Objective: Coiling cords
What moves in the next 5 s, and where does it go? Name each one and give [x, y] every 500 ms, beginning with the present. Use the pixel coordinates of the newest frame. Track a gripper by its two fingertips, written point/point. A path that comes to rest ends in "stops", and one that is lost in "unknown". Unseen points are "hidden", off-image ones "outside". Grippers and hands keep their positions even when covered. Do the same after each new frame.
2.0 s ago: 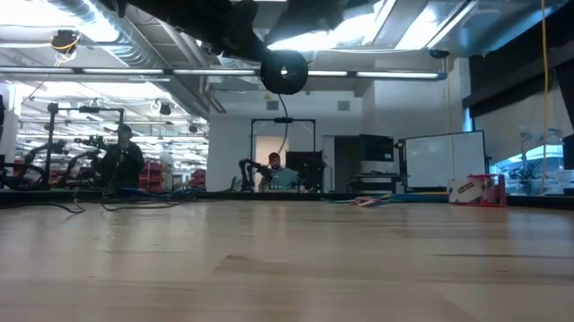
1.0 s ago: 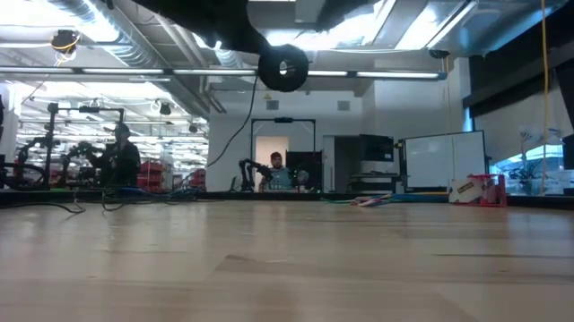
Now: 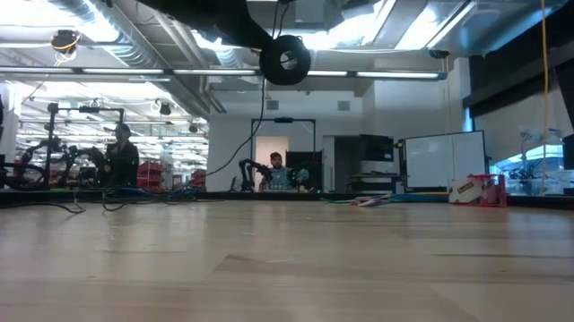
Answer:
black cable spool: [285, 60] [287, 57] [287, 55] [286, 54] [286, 52] [343, 160] [371, 191] [373, 191] [368, 188] [361, 183] [345, 173]
thin black cord: [247, 140] [249, 137] [234, 152] [215, 171] [197, 189] [285, 203] [308, 206] [313, 206] stops
robot's left gripper: [274, 50]/[274, 50] [276, 47]/[276, 47] [276, 45]/[276, 45] [276, 46]/[276, 46] [277, 39]/[277, 39] [272, 22]/[272, 22] [263, 54]/[266, 52] [255, 77]/[262, 75] [257, 93]/[265, 94] stops
robot's right gripper: outside outside outside [280, 30]/[280, 30] [331, 34]/[330, 34] [332, 56]/[331, 55] [359, 90]/[358, 90] [400, 147]/[397, 140] [388, 191]/[374, 175] [371, 186]/[369, 184] [345, 142]/[345, 142]

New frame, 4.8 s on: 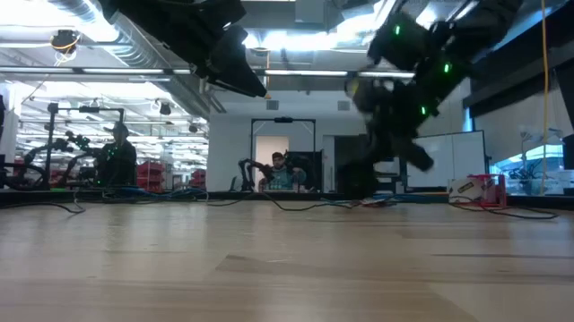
black cable spool: [357, 180] [326, 163] [298, 135] [292, 72] hidden hidden hidden hidden hidden hidden hidden
thin black cord: [313, 207] [313, 207] [318, 206] [334, 204] [334, 203] [350, 200] [372, 195] [368, 196] [336, 199] [307, 196] [296, 173]
robot's left gripper: [256, 94]/[264, 95] [271, 116]/[276, 116] [270, 114]/[274, 114] [270, 115]/[276, 113] [276, 64]/[285, 58] [305, 6]/outside [337, 13]/outside [350, 31]/[365, 20] [333, 51]/[334, 51] [275, 9]/[277, 11] outside
robot's right gripper: [359, 171]/[358, 171] [322, 135]/[322, 135] [304, 123]/[304, 123] [292, 31]/[292, 32] outside outside outside outside outside outside outside

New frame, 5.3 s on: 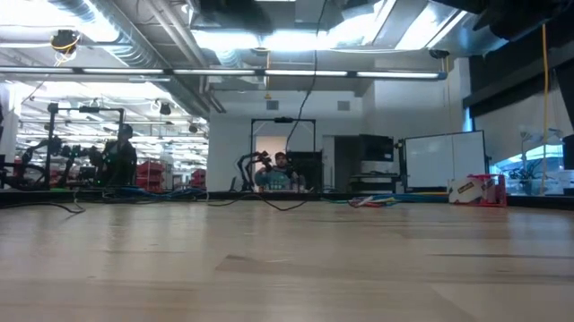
black cable spool: hidden hidden hidden hidden hidden hidden hidden hidden hidden [309, 21] [300, 69]
thin black cord: [287, 150] [292, 150] [294, 150] [287, 150] [289, 150] [291, 150] [290, 148] [298, 142] [277, 138] [253, 128] [252, 123]
robot's left gripper: [272, 27]/[273, 27] [294, 93]/[300, 92] [301, 116]/[310, 117] [306, 122]/[308, 122] [307, 117]/[307, 117] [301, 121]/[306, 122] [302, 121]/[303, 121] [264, 69]/[264, 69] [230, 18]/[230, 18] [227, 3]/[227, 3] outside
robot's right gripper: outside outside outside outside outside outside outside outside outside [320, 11]/[320, 11] [311, 62]/[311, 62]

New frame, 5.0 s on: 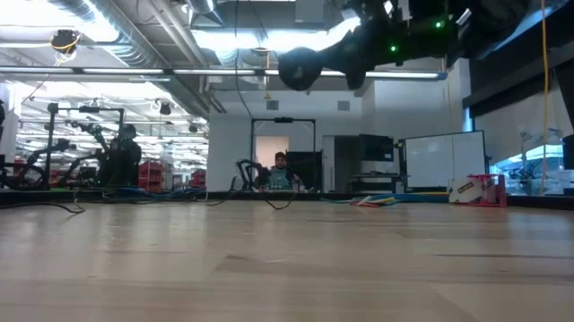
black cable spool: [300, 69] [292, 82] [288, 79] [288, 59] [290, 45] [294, 44] [295, 48] [292, 60] [291, 68] stops
thin black cord: [252, 123] [264, 141] [279, 148] [274, 150] [266, 150] [259, 149] [253, 148] [254, 148] [258, 150] [269, 156] [262, 160]
robot's left gripper: outside outside [299, 18]/[299, 18] [310, 62]/[311, 62] [294, 94]/[294, 95] [275, 99]/[275, 100] [263, 60]/[263, 60] [275, 47]/[276, 47] [267, 61]/[270, 62] [233, 67]/[236, 72] [233, 119]/[233, 119]
robot's right gripper: [311, 62]/[311, 62] [302, 78]/[302, 77] [299, 73]/[299, 73] [292, 60]/[293, 60] [303, 40]/[304, 40] [307, 30]/[308, 31] [308, 40]/[308, 40] [304, 72]/[305, 71] stops

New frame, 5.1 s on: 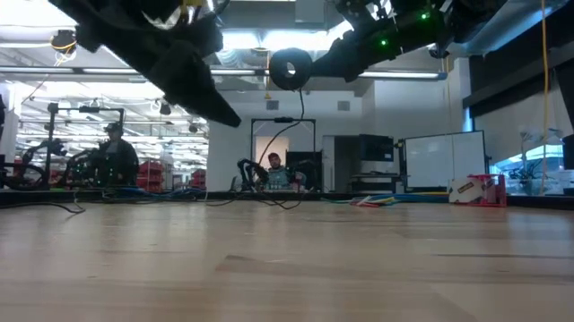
black cable spool: [291, 69] [291, 70] [289, 65] [288, 65] [288, 76] [281, 93] [279, 95] [283, 72] [288, 49] [288, 51] [286, 70]
thin black cord: [261, 161] [261, 161] [256, 162] [243, 161] [230, 156] [230, 158] [230, 158] [233, 155] [235, 152] [241, 146] [249, 137]
robot's left gripper: [237, 124]/[237, 123] [265, 153]/[267, 154] [271, 152]/[271, 152] [242, 167]/[242, 167] [234, 95]/[234, 95] [249, 56]/[250, 55] [286, 74]/[286, 74] [294, 112]/[294, 112] [276, 127]/[277, 127] [266, 139]/[266, 139] [251, 106]/[251, 106]
robot's right gripper: [304, 73]/[305, 72] [305, 73]/[305, 73] [305, 73]/[305, 73] [301, 67]/[301, 67] [304, 78]/[304, 78] [301, 102]/[302, 102] [289, 104]/[289, 104] [282, 75]/[282, 76] [301, 50]/[301, 50] [309, 25]/[309, 25] [310, 35]/[310, 35]

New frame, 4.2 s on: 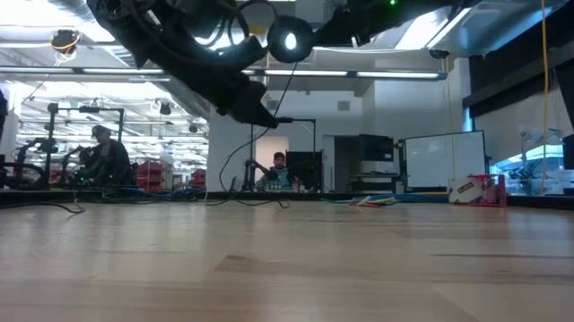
black cable spool: [290, 39] [287, 58] [285, 77] [282, 88] [281, 68] [281, 48] [283, 24] [292, 9] [290, 36] [280, 65] [275, 70]
thin black cord: [236, 151] [244, 142] [252, 133] [260, 128] [269, 136] [278, 144] [287, 147] [280, 138] [264, 133] [269, 131] [283, 140]
robot's left gripper: [272, 131]/[273, 131] [259, 144]/[259, 144] [241, 68]/[241, 68] [254, 51]/[254, 51] [288, 79]/[289, 79] [290, 96]/[291, 96] [286, 106]/[286, 106] [281, 110]/[281, 110] [246, 80]/[246, 80] [248, 44]/[248, 44] [275, 58]/[275, 58]
robot's right gripper: [304, 41]/[305, 41] [312, 27]/[312, 27] [306, 59]/[306, 59] [296, 101]/[296, 101] [282, 94]/[282, 94] [284, 63]/[284, 63] [295, 29]/[295, 29] [303, 10]/[303, 10] [308, 38]/[308, 38] [293, 85]/[293, 85] [288, 82]/[288, 82]

